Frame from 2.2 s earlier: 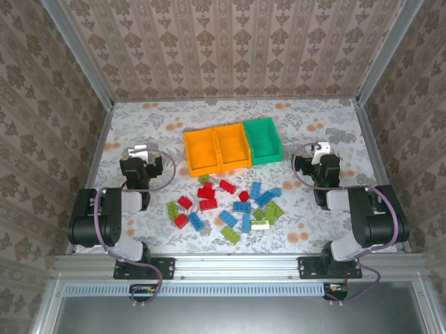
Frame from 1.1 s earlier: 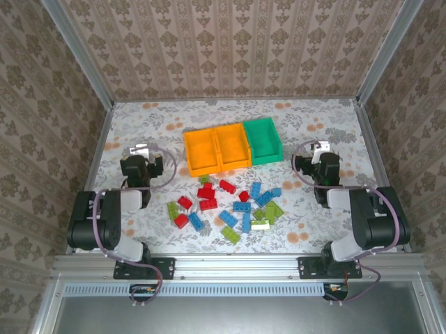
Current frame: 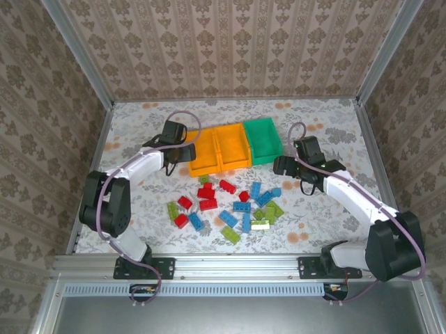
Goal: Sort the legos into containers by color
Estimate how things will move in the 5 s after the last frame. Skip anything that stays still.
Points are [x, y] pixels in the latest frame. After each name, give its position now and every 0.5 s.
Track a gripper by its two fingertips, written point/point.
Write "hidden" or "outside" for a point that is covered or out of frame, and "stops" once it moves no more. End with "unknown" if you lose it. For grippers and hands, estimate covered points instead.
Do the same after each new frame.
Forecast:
orange bin: [202, 152] [202, 152] [203, 150] [204, 147] [204, 147] [204, 147] [205, 146] stops
small blue brick: [277, 192] hidden hidden hidden hidden hidden hidden hidden hidden [266, 149] hidden
robot's left gripper: [174, 154]/[190, 153] [183, 151]/[189, 150] [185, 146]/[188, 146] [187, 142]/[192, 142] [177, 149]/[192, 149] [174, 168]/[192, 167] [179, 174]/[197, 175] [189, 181]/[207, 185] [195, 177]/[208, 179] [200, 177]/[206, 178] [199, 163]/[206, 164]
robot's right gripper: [279, 165]/[301, 169] [270, 187]/[289, 188] [272, 191]/[288, 191] [274, 192]/[286, 192] [276, 188]/[284, 188] [259, 156]/[266, 156] [262, 143]/[272, 144] [259, 146]/[276, 148] [265, 161]/[283, 162] [270, 163]/[290, 165] [269, 167]/[288, 169]

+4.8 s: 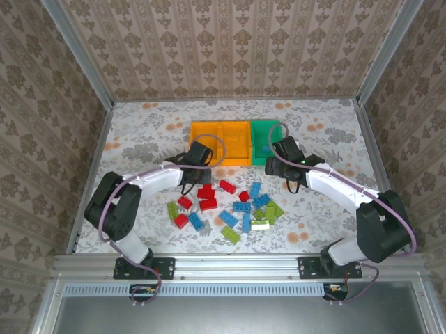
long blue brick: [255, 189] [255, 189] [255, 190] [256, 191] [257, 188] hidden hidden hidden hidden [270, 138] [270, 138]
robot's left gripper: [198, 175]/[205, 176] [192, 141]/[199, 141] [198, 143]/[205, 143] [198, 147]/[213, 148] [188, 158]/[204, 159] [181, 178]/[197, 179] [186, 186]/[204, 188] [201, 187]/[219, 194] [216, 185]/[232, 197] [219, 183]/[235, 195] [222, 184]/[233, 192]
robot's right gripper: [272, 166]/[290, 168] [260, 176]/[278, 176] [250, 184]/[268, 187] [252, 186]/[263, 188] [255, 177]/[262, 178] [268, 133]/[276, 134] [266, 132]/[277, 132] [266, 137]/[285, 139] [276, 150]/[296, 152] [279, 152]/[300, 154] [281, 153]/[302, 156]

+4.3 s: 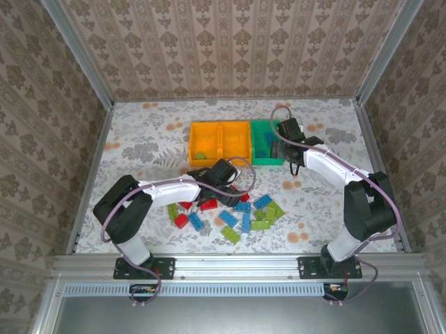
long red brick: [229, 186] hidden hidden hidden hidden [262, 183] [262, 183] [257, 179] [244, 157] [239, 148] [240, 150]
robot's left gripper: [219, 184]/[235, 196] [222, 184]/[234, 193] [222, 184]/[233, 192] [222, 183]/[233, 191] [228, 173]/[231, 175] [226, 169]/[230, 171] [206, 168]/[219, 174] [193, 172]/[208, 177] [194, 177]/[211, 183] [197, 182]/[215, 189] [198, 183]/[214, 189]
robot's right gripper: [278, 151]/[299, 153] [280, 153]/[301, 156] [282, 156]/[303, 158] [283, 157]/[304, 160] [279, 163]/[300, 165] [266, 171]/[286, 173] [254, 178]/[273, 180] [257, 180]/[264, 181] [240, 145]/[247, 146] [234, 141]/[244, 142] [237, 143]/[251, 145]

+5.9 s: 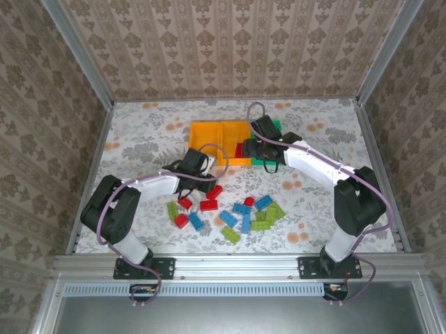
long red brick: [215, 191] [215, 191] [215, 191] [215, 191] [215, 191] [215, 191] [215, 191] [215, 192] [217, 193] [236, 148] [235, 139]
robot's left gripper: [206, 181]/[212, 183] [214, 163]/[220, 165] [228, 143]/[234, 145] [218, 141]/[238, 145] [170, 155]/[193, 153] [155, 176]/[180, 172] [150, 188]/[175, 183] [149, 191]/[173, 186] [146, 195]/[171, 189] [147, 202]/[171, 192] [155, 210]/[177, 198]
robot's right gripper: [247, 150]/[263, 152] [252, 161]/[268, 162] [250, 171]/[268, 171] [228, 182]/[247, 177] [213, 190]/[233, 195] [207, 187]/[226, 197] [207, 185]/[222, 196] [213, 188]/[223, 196] [217, 188]/[223, 193] [233, 140]/[241, 142] [234, 131]/[242, 132]

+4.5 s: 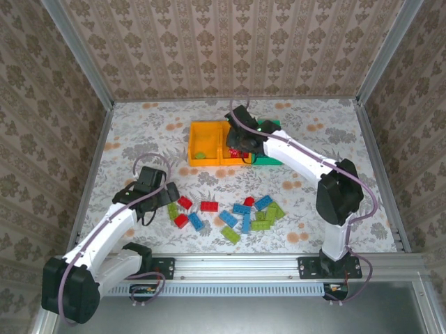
long red brick: [236, 148] [235, 139] [234, 141] [234, 146] stops
long green brick: [173, 210] [173, 210] hidden hidden hidden [171, 212] [171, 211] hidden [203, 137] [209, 143] [210, 144]
robot's left gripper: [147, 201]/[171, 192] [155, 210]/[177, 198] [163, 213]/[185, 200] [164, 221]/[182, 211] [163, 219]/[179, 212] [165, 213]/[173, 210] [166, 209]/[173, 206] [179, 144]/[187, 143] [199, 137]/[206, 136] [197, 136]/[217, 133] [167, 149]/[189, 142]
robot's right gripper: [233, 141]/[240, 143] [234, 131]/[242, 132] [230, 131]/[242, 131] [231, 132]/[245, 133] [237, 134]/[252, 135] [250, 147]/[267, 147] [274, 167]/[295, 173] [276, 177]/[296, 183] [270, 188]/[289, 195] [240, 192]/[260, 184] [209, 212]/[218, 194]

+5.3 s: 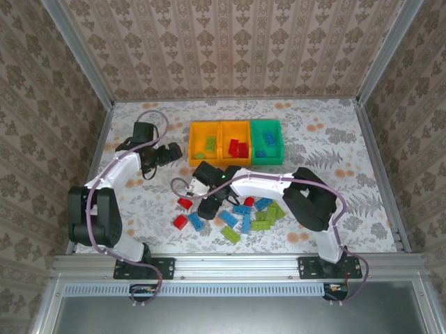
medium red brick: [185, 202] [185, 202] [185, 202] [185, 202] [185, 202] [185, 202] [183, 201] [182, 200] [187, 172] hidden [239, 144]
robot's left gripper: [156, 164]/[177, 155] [151, 168]/[171, 158] [150, 172]/[171, 161] [161, 187]/[185, 181] [166, 208]/[189, 199] [170, 215]/[190, 201] [177, 209]/[191, 198] [177, 207]/[184, 202] [183, 172]/[190, 168] [230, 134]/[237, 134] [232, 136]/[245, 137]
robot's right gripper: [204, 213]/[211, 196] [208, 210]/[210, 204] [223, 153]/[229, 149] [234, 143]/[241, 143] [229, 142]/[244, 144] [230, 139]/[247, 141] [243, 147]/[261, 148] [256, 155]/[276, 157] [262, 162]/[281, 164] [260, 171]/[278, 172] [244, 197]/[261, 199]

